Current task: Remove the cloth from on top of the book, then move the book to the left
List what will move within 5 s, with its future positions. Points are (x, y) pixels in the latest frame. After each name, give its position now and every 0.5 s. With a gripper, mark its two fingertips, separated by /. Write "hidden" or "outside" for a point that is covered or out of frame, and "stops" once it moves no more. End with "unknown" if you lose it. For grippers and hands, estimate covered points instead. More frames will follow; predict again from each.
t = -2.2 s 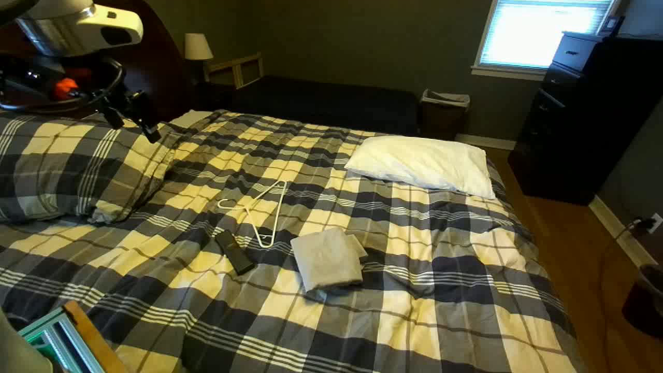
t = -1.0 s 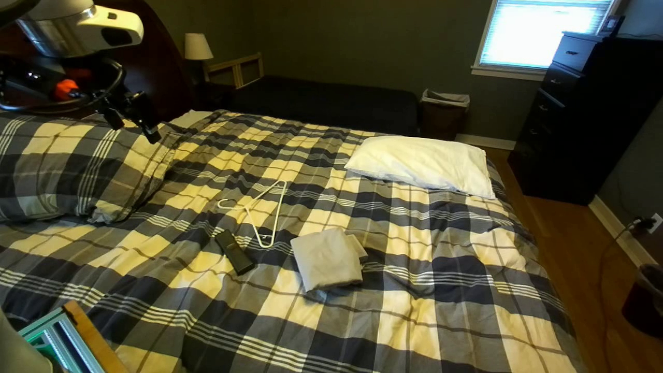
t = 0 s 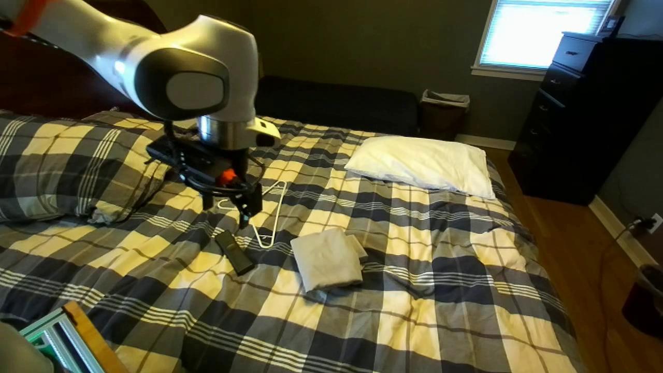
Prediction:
gripper: (245, 227)/(211, 210) (281, 246)/(250, 232) (292, 242)/(265, 232) (303, 231)/(277, 231) (307, 219)/(281, 224) (287, 204)/(265, 220) (298, 213)/(277, 227) (299, 219)/(279, 234) (307, 225)/(289, 240) (311, 226)/(293, 241) (308, 240)/(289, 255)

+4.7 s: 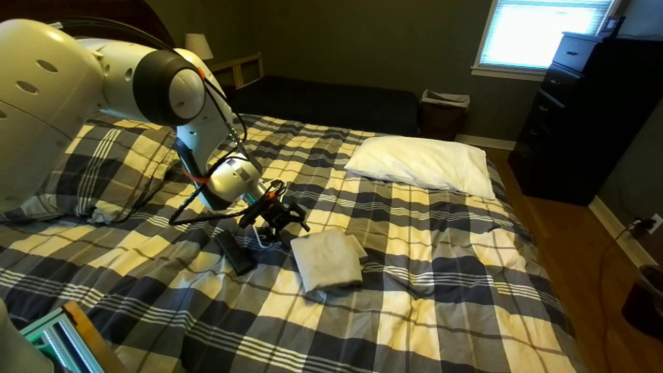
folded grey cloth: (326, 259) (326, 259) (328, 259) (329, 259) (330, 259) (335, 241) (338, 197) (348, 186) (348, 192) (331, 193) (324, 201)
gripper: (309, 229)/(291, 244) (310, 245)/(292, 260) (318, 236)/(301, 253) (318, 239)/(306, 251) (314, 247)/(312, 249) (322, 230)/(321, 232) (335, 165)/(334, 167) (347, 163)/(347, 165) (344, 171)/(343, 172) (325, 160)/(319, 167) (314, 153)/(300, 165)

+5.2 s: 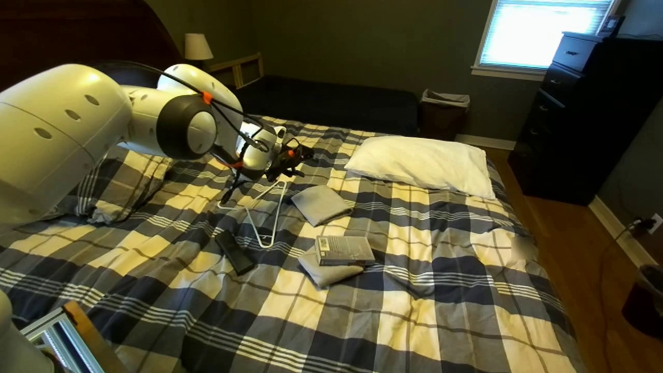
gripper: (318, 161)/(305, 174) (305, 192)/(291, 207) (294, 211)/(282, 228) (292, 212)/(281, 229) (298, 223)/(287, 243) (308, 242)/(299, 260) (325, 258)/(310, 268) (327, 251)/(310, 261) (325, 236)/(304, 248) (329, 247)/(306, 259) (347, 256)/(324, 267)

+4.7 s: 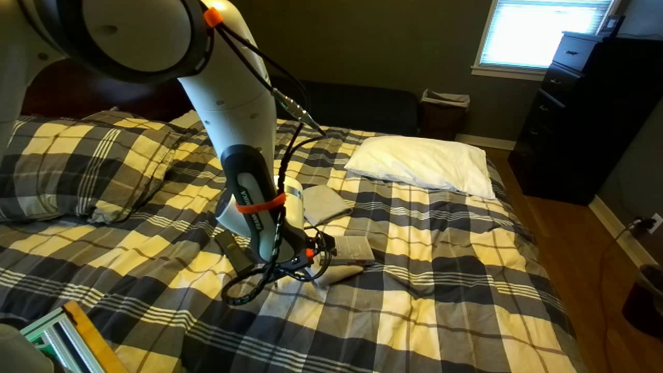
gripper: (335, 252)/(311, 263) (350, 255)/(326, 266) (338, 250)/(313, 261) (343, 249)/(320, 262) (344, 241)/(323, 255) (334, 230)/(314, 246) (334, 233)/(314, 249) (335, 240)/(314, 256) (345, 243)/(325, 259) (348, 238)/(329, 254) (347, 230)/(328, 245)

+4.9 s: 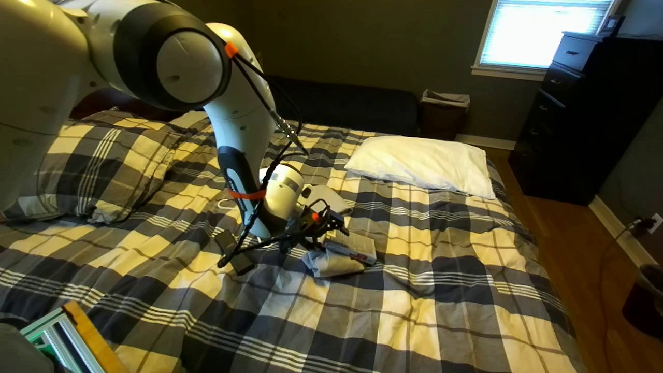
grey book: (349, 247) (350, 244) (349, 240) (342, 218) (335, 196) (329, 176) (306, 147) (266, 120) hidden hidden hidden
gripper: (348, 233)/(329, 249) (345, 224)/(326, 239) (345, 226)/(329, 239) (345, 235)/(339, 240) (338, 205)/(334, 211) (319, 182)/(316, 188) (297, 143)/(296, 150) (263, 124)/(261, 131) (225, 109)/(223, 116) (229, 129)/(225, 134) (264, 171)/(258, 176)

